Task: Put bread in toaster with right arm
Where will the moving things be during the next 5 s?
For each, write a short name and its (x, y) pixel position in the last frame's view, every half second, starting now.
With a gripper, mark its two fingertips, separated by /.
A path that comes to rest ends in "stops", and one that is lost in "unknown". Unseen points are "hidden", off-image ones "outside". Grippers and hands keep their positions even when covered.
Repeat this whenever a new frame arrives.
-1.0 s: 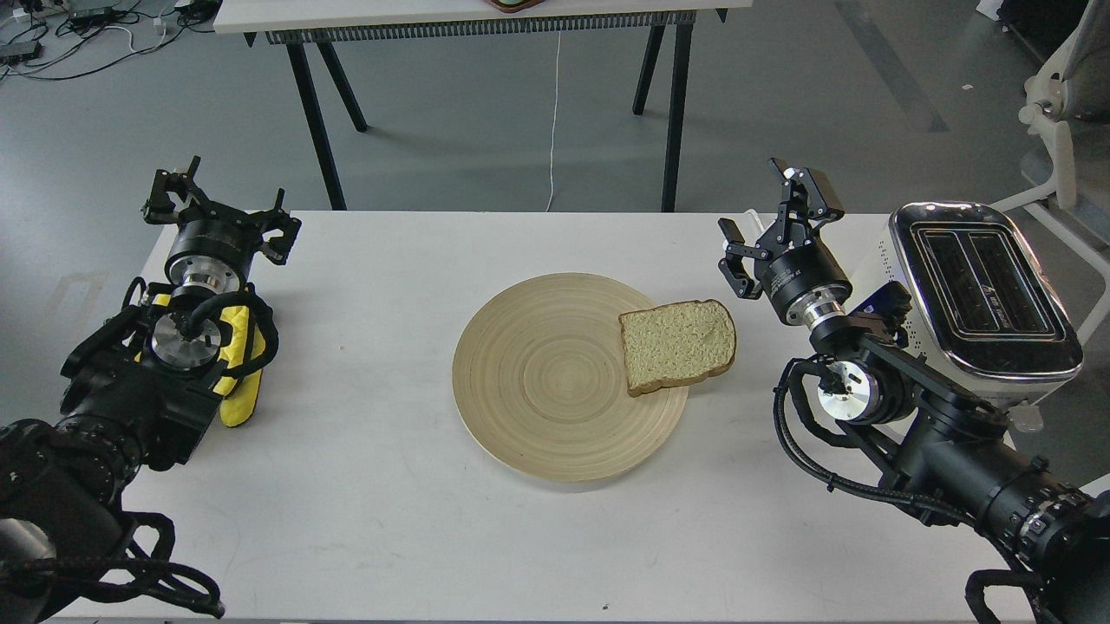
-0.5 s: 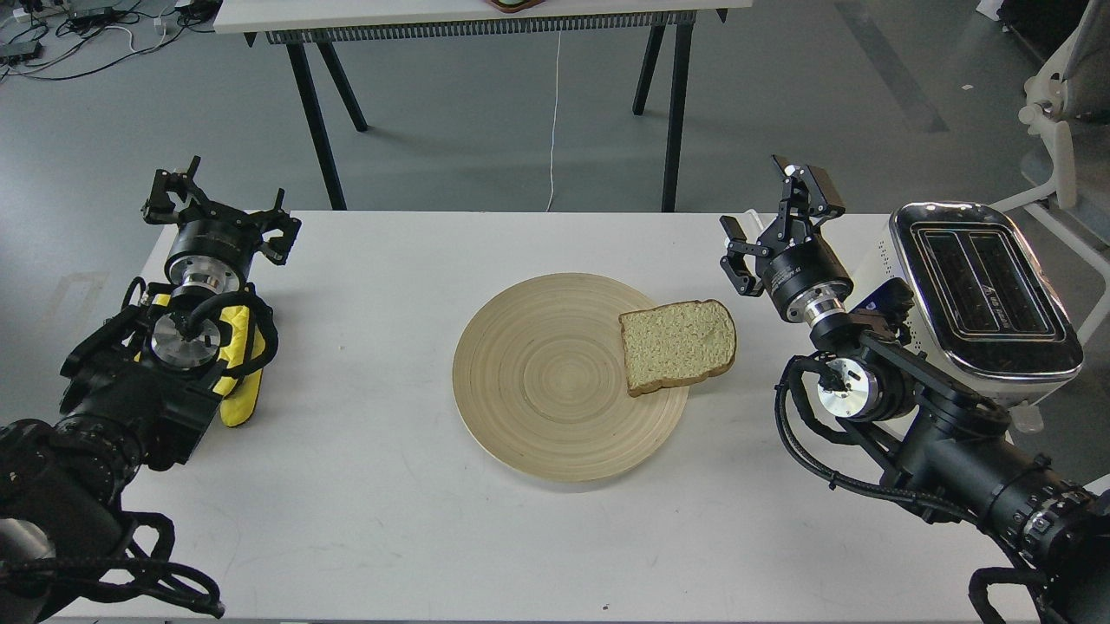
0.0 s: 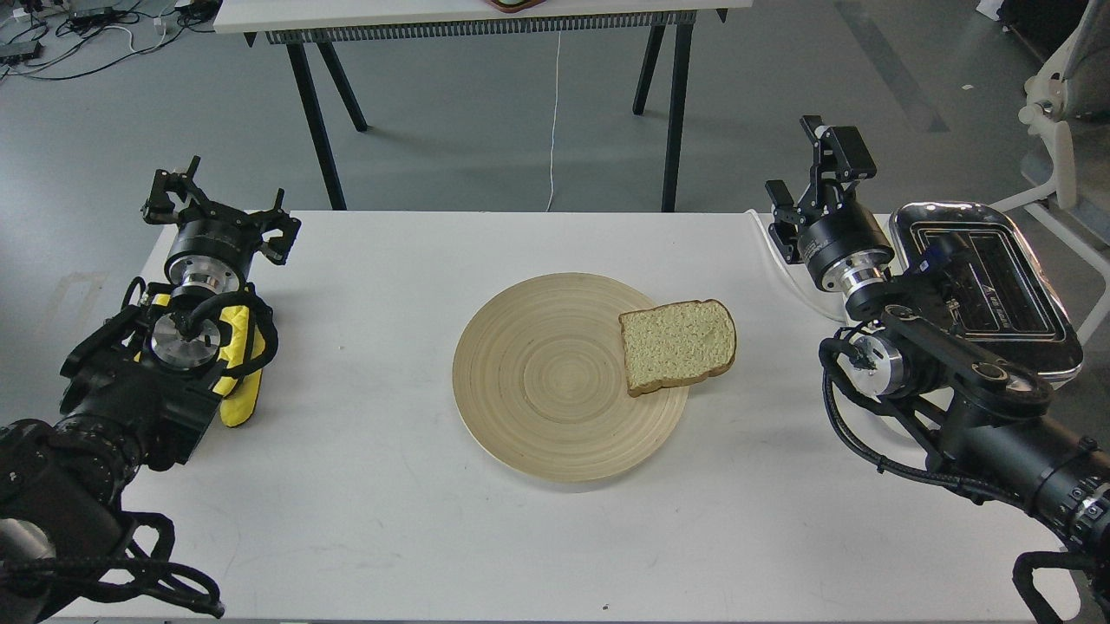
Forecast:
slice of bread: (676, 345) (676, 345) (676, 345) (676, 345) (674, 344) (671, 343) (748, 223) (1016, 113) (1029, 224) (1020, 239) (1020, 252)
robot's right gripper: (805, 119)/(775, 178) (768, 188)/(785, 228) (752, 260)/(775, 296) (728, 319)/(754, 349) (721, 326)/(733, 339) (725, 329)/(725, 329) (781, 219)/(781, 219) (1101, 83)/(1102, 83) (1106, 191)/(1106, 191) (1096, 207)/(1096, 207) (1094, 223)/(1094, 224)

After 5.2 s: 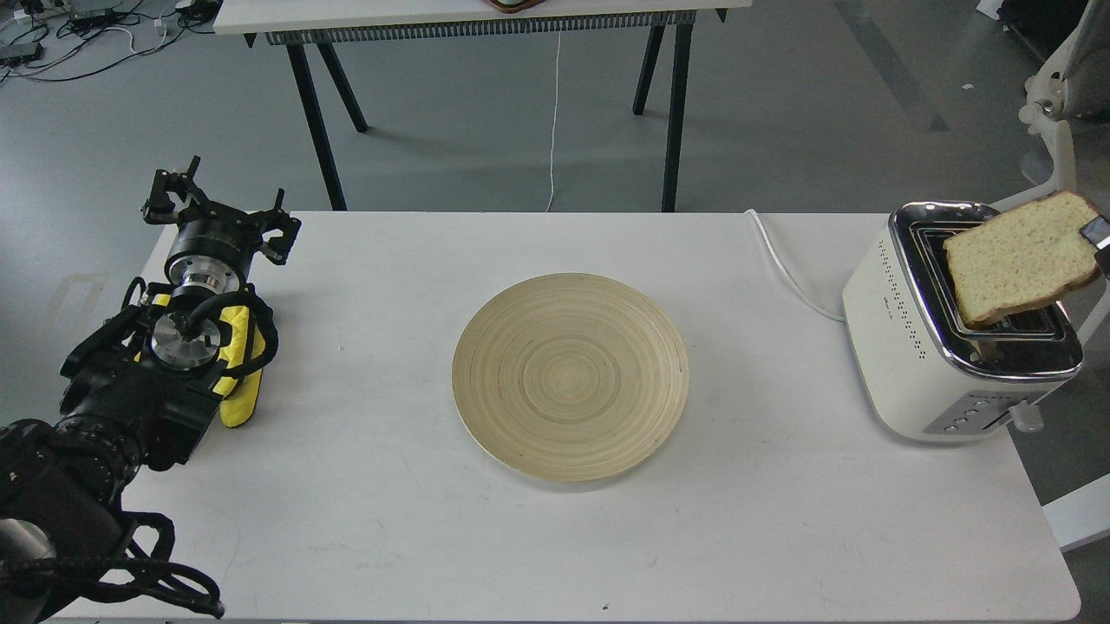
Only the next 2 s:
slice of bread: (1020, 257) (997, 269) (969, 283) hidden (971, 283)
robot's right gripper: (1092, 227)/(1094, 228) (1065, 222)/(1094, 240) (1021, 181)/(1051, 209) (856, 108)/(845, 157) (809, 157)/(763, 211)

